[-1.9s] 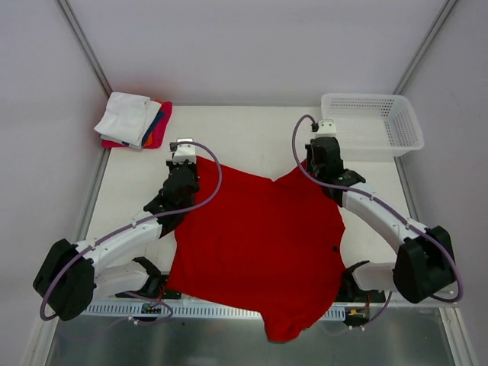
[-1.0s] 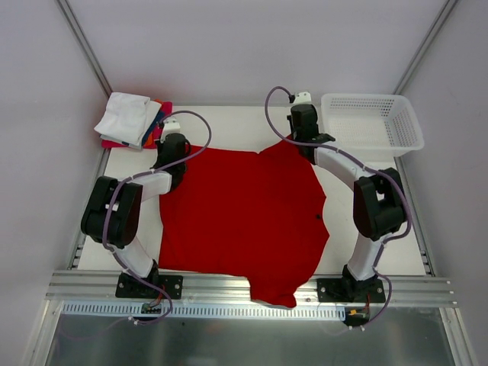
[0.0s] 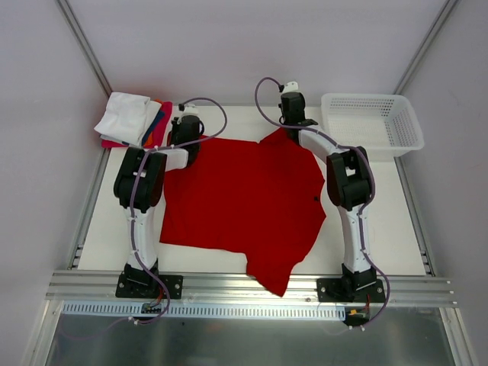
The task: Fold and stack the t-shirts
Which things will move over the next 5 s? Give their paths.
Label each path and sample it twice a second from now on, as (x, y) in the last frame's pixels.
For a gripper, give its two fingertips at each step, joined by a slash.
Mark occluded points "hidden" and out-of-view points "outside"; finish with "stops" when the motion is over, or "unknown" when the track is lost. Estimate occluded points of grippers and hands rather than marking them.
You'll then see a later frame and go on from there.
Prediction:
robot's left gripper: (170, 133)/(171, 133) (152, 121)/(173, 123) (172, 131)/(200, 131) (176, 209)/(198, 211) (182, 207)/(206, 208) (181, 207)/(206, 206) (183, 212)/(209, 211) (184, 211)/(210, 209) (181, 216)/(200, 212) (178, 225)/(193, 222) (165, 231)/(183, 226)
robot's right gripper: (297, 115)/(297, 115) (285, 109)/(308, 104) (286, 124)/(313, 120) (285, 184)/(313, 181) (279, 210)/(299, 209) (257, 216)/(275, 215) (251, 213)/(271, 213) (266, 221)/(288, 223) (269, 222)/(292, 225) stops

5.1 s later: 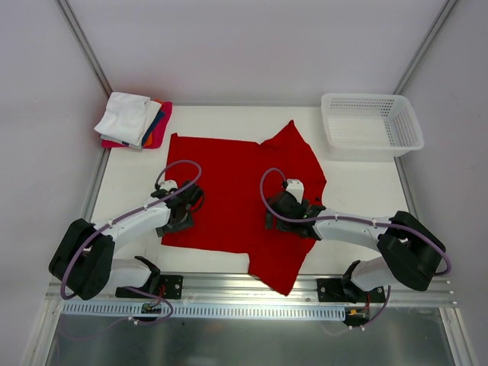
red t-shirt: (246, 201) (246, 201) (245, 201) (243, 201) (243, 201) (242, 201) (242, 201) (241, 201) (241, 201) (239, 201) (236, 201)
robot's left gripper: (164, 232)/(182, 226) (168, 228)/(169, 228) (161, 215)/(161, 215) (141, 212)/(141, 212) (108, 227)/(129, 217) (159, 174)/(185, 168) (177, 169)/(200, 165) (151, 169)/(174, 164) (189, 148)/(212, 148) (189, 165)/(210, 162) (175, 171)/(198, 167)

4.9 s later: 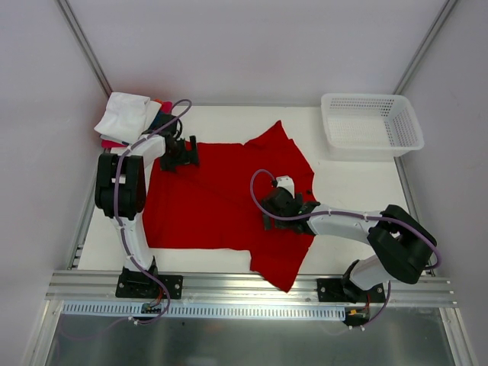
robot's left gripper: (176, 170)/(198, 166) (203, 153)/(225, 152) (200, 181)/(224, 183) (194, 181)/(219, 183) (192, 186)/(217, 186) (193, 189)/(217, 189) (194, 187)/(218, 187) (194, 189)/(219, 190) (182, 191)/(206, 191) (163, 233)/(185, 219) (158, 241)/(179, 223)
robot's right gripper: (268, 222)/(291, 217) (268, 221)/(290, 217) (273, 193)/(295, 193) (262, 163)/(283, 161) (274, 165)/(274, 165) (272, 156)/(272, 156) (292, 149)/(292, 149) (278, 141)/(293, 149) (295, 164)/(319, 166) (312, 237)/(334, 246) (295, 248)/(322, 256)

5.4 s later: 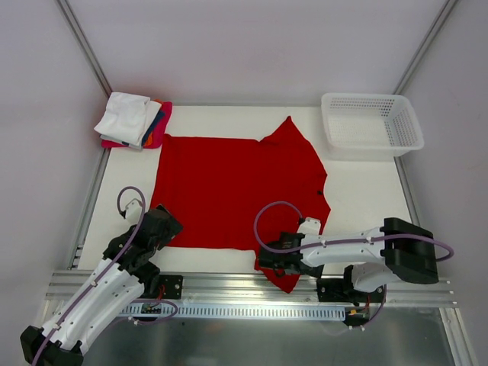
robot's left gripper: (157, 241)/(178, 224) (157, 242)/(178, 225) (157, 242)/(178, 225) (158, 242)/(180, 226) (159, 242)/(180, 226) (159, 241)/(181, 225) (159, 241)/(181, 225) (159, 241)/(181, 225) (149, 231)/(174, 215) (150, 244)/(177, 231) (144, 254)/(169, 244)
robot's right gripper: (286, 258)/(313, 266) (255, 282)/(285, 288) (302, 274)/(331, 280) (275, 266)/(303, 272) (293, 266)/(322, 269) (282, 261)/(304, 265) (271, 259)/(289, 265) (283, 268)/(283, 268) (291, 267)/(291, 267) (294, 262)/(294, 262) (291, 258)/(291, 258)

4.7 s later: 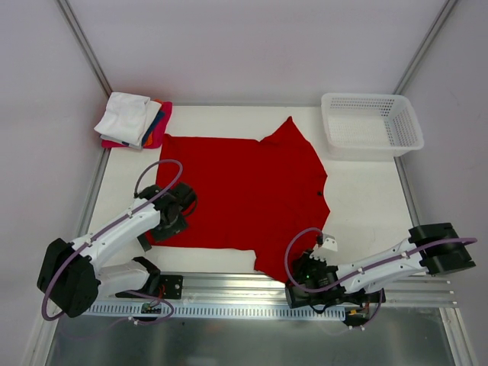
robot's left gripper: (148, 247)/(174, 233) (143, 253)/(167, 245) (147, 246)/(171, 230) (145, 249)/(167, 236) (153, 241)/(160, 236) (144, 250)/(160, 239) (144, 253)/(159, 235) (149, 244)/(156, 234) (155, 233)/(155, 233) (159, 231)/(159, 231) (160, 223)/(160, 223)
robot's right gripper: (293, 262)/(293, 262) (289, 257)/(289, 257) (285, 258)/(285, 258) (285, 259)/(285, 259) (285, 258)/(285, 258) (285, 258)/(285, 258) (285, 258)/(285, 258) (284, 258)/(284, 258) (283, 257)/(283, 257) (286, 257)/(286, 257) (300, 248)/(300, 248)

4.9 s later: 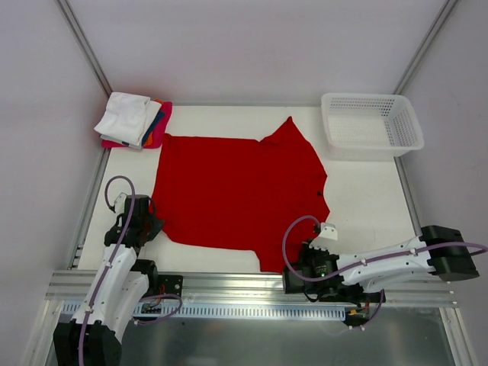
red t-shirt: (243, 197) (242, 192) (241, 185) (242, 182) (242, 179) (242, 176) (242, 174) (242, 172) stops
robot's left gripper: (160, 225)/(160, 225) (162, 219)/(162, 219) (162, 214)/(162, 213) (163, 210)/(164, 210) (161, 203)/(161, 203) (159, 200)/(160, 199) (153, 194)/(153, 194) (158, 183)/(158, 183) (164, 179)/(165, 179) (160, 181)/(170, 172) (156, 182)/(174, 166)
robot's right gripper: (301, 251)/(301, 251) (291, 228)/(291, 228) (293, 205)/(293, 205) (289, 194)/(289, 194) (289, 181)/(289, 181) (298, 174)/(298, 174) (307, 170)/(307, 170) (308, 170)/(308, 170) (319, 167)/(319, 167) (309, 165)/(314, 166) (298, 159)/(322, 163)

